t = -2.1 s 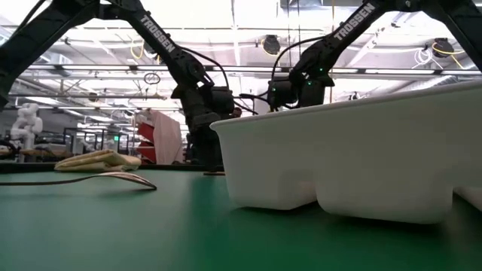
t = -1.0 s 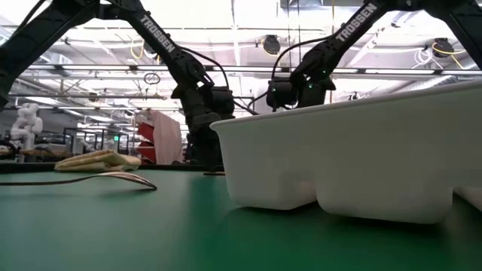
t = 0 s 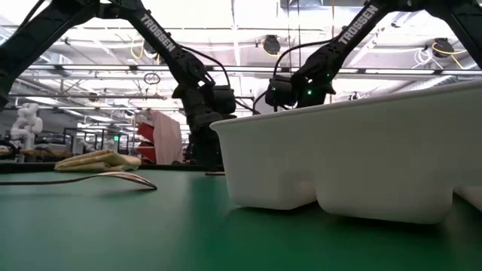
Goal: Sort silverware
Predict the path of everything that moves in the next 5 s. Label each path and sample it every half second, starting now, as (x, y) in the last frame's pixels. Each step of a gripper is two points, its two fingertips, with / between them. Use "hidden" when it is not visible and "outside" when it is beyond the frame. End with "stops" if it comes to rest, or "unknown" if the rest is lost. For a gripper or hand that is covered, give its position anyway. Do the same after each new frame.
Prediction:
copper table knife: (255, 175) (259, 175) (261, 175) (261, 176) (261, 177) (248, 177) (227, 178) stops
robot's left gripper: (210, 179)/(210, 179) (220, 174)/(220, 174) (220, 175)/(220, 175) (211, 190)/(211, 190) (210, 191)/(210, 191) (208, 192)/(208, 192) (172, 185)/(172, 185) (175, 186)/(175, 186) stops
robot's right gripper: (289, 181)/(292, 183) (280, 167)/(280, 167) (286, 135)/(287, 136) (310, 135)/(314, 135) (287, 147)/(290, 146) (295, 144)/(297, 143) (296, 142)/(298, 142) (273, 137)/(275, 143) (278, 157)/(283, 165) (274, 171)/(281, 179) (272, 171)/(278, 183)

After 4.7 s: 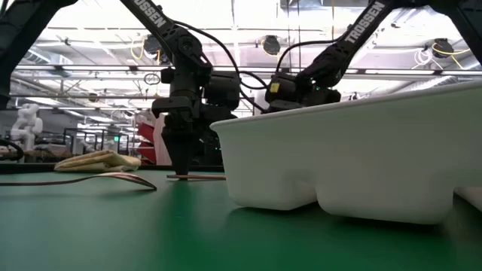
robot's left gripper: (177, 187)/(177, 187) (177, 186)/(177, 186) (177, 186)/(177, 186) (178, 186)/(178, 186) (181, 186)/(181, 186) (182, 186)/(182, 186) (186, 178)/(186, 178) (188, 158)/(188, 158) (177, 159)/(177, 159) (178, 167)/(178, 167) (174, 175)/(174, 175)
robot's right gripper: (270, 177)/(277, 188) (272, 161)/(279, 172) (273, 172)/(280, 181) (281, 174)/(285, 184) (296, 183)/(298, 189) (295, 189)/(295, 189) (295, 181)/(295, 181) (290, 168)/(290, 168) (288, 167)/(288, 167) stops

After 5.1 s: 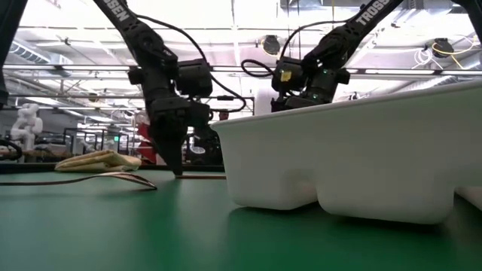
copper table knife: (230, 178) (230, 178) (230, 178) (231, 178) (232, 177) (235, 175) (235, 174) (236, 174) (236, 173) (232, 170) (237, 130)
robot's left gripper: (174, 178)/(174, 178) (169, 184)/(169, 184) (169, 184)/(169, 184) (171, 184)/(171, 184) (176, 184)/(176, 184) (181, 179)/(181, 179) (207, 136)/(207, 135) (214, 166)/(216, 165) (215, 184)/(214, 186) (214, 174)/(214, 174) (220, 152)/(220, 152)
robot's right gripper: (289, 166)/(289, 166) (279, 161)/(286, 167) (280, 175)/(287, 183) (296, 179)/(299, 186) (291, 184)/(291, 184) (292, 182)/(292, 182) (293, 181)/(293, 181) (295, 181)/(295, 181) (295, 181)/(295, 181) (290, 168)/(290, 169) (288, 116)/(293, 119)

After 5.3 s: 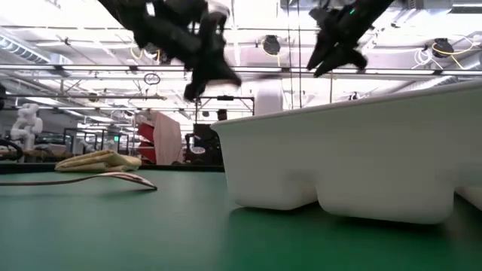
copper table knife: (248, 78) (289, 78) (331, 78) (364, 78) hidden hidden hidden hidden hidden hidden hidden
robot's left gripper: (237, 90)/(237, 89) (275, 39)/(276, 37) (356, 39)/(358, 36) (368, 92)/(371, 88) (362, 128)/(365, 125) (359, 150)/(371, 138) (349, 107)/(378, 77) (166, 102)/(181, 91) (91, 129)/(100, 130) (65, 193)/(70, 201) (131, 157)/(131, 157)
robot's right gripper: (304, 73)/(310, 78) (332, 37)/(337, 43) (340, 39)/(345, 45) (342, 41)/(346, 47) (342, 41)/(346, 47) (343, 42)/(347, 47) (347, 46)/(350, 51) (348, 47)/(351, 52) (350, 49)/(354, 54) (353, 52)/(357, 56) (359, 51)/(360, 57)

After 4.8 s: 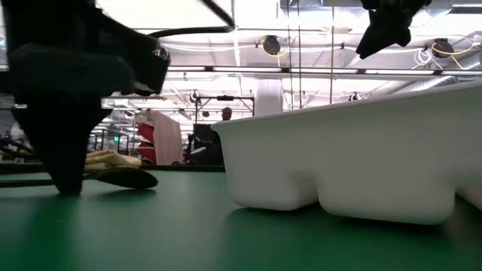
copper spoon: (75, 180) hidden hidden hidden hidden (349, 11) (411, 37) (447, 52) hidden hidden hidden
robot's left gripper: (71, 205)/(71, 206) (238, 41)/(238, 41) outside outside outside outside (251, 35)/(259, 23) (195, 36)/(201, 30) (166, 53)/(171, 51) (161, 52)/(166, 50) (162, 52)/(166, 50)
robot's right gripper: (355, 53)/(358, 57) (353, 20)/(350, 30) outside outside outside outside (411, 26)/(411, 26) (428, 44)/(428, 44) (464, 70)/(464, 70) outside outside

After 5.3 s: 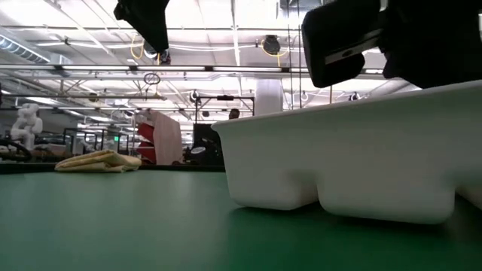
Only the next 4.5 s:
robot's left gripper: (162, 52)/(166, 50) (162, 52)/(166, 50) outside outside outside outside outside (107, 30)/(96, 17) (118, 52)/(111, 42) (116, 58)/(107, 48)
robot's right gripper: outside outside outside outside outside outside outside outside outside outside/(467, 1)

